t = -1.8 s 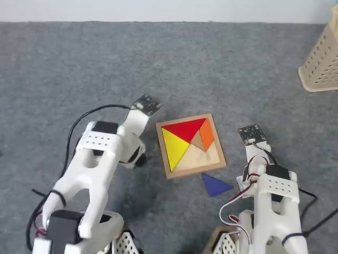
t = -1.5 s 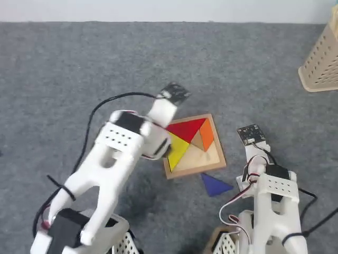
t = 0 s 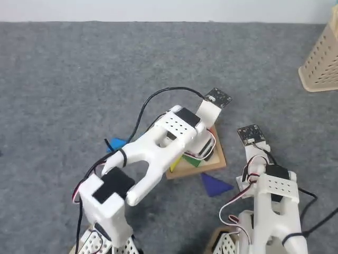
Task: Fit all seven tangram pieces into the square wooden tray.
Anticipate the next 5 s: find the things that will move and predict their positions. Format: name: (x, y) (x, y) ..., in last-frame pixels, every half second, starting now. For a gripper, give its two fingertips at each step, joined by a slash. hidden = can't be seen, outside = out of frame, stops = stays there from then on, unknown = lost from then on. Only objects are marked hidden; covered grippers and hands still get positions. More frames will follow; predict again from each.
small light blue triangle: (115, 144) (115, 144) (115, 144) (115, 144) (115, 145) (116, 145) (118, 143) (119, 141) hidden hidden (182, 165)
left gripper: (187, 150)/(204, 160) (182, 139)/(198, 148) (117, 124)/(133, 128) (110, 134)/(122, 144) (113, 139)/(122, 152) (114, 141)/(122, 153) (116, 138)/(124, 149) (137, 142)/(144, 152) (176, 155)/(183, 166) (177, 160)/(184, 170) (164, 156)/(172, 166)

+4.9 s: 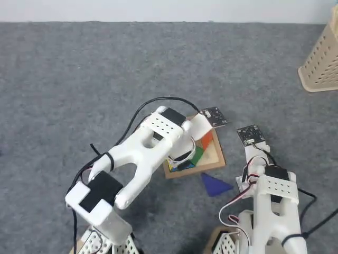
purple triangle: (215, 186) (215, 186) (215, 186) hidden (248, 180) (229, 164) (214, 154) (209, 153) (207, 153) (209, 155) (209, 156)
left gripper: (174, 159)/(181, 170) (126, 144)/(138, 149) (107, 139)/(120, 142) (106, 140)/(120, 142) (106, 140)/(120, 142) (106, 140)/(120, 142) (106, 140)/(120, 142) (106, 140)/(120, 142) (106, 140)/(120, 142) (106, 140)/(120, 142) (104, 142)/(117, 144)
right gripper: (245, 183)/(258, 179) (223, 181)/(237, 175) (210, 185)/(224, 177) (207, 190)/(220, 180) (227, 183)/(239, 176) (221, 164)/(234, 159) (206, 152)/(220, 150) (203, 150)/(218, 149) (205, 147)/(219, 147) (213, 144)/(228, 144) (227, 162)/(241, 160)

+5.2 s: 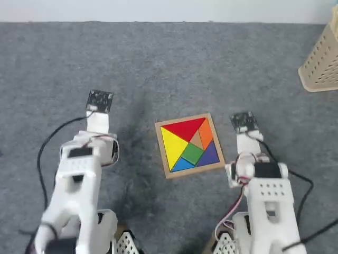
left gripper: (102, 143)/(115, 144) (106, 140)/(112, 141) (106, 148)/(113, 150) (107, 157)/(113, 158) (108, 162)/(114, 164) stops
right gripper: (234, 174)/(247, 172) (246, 176)/(253, 175) (248, 177)/(255, 176) (250, 177)/(256, 177) stops

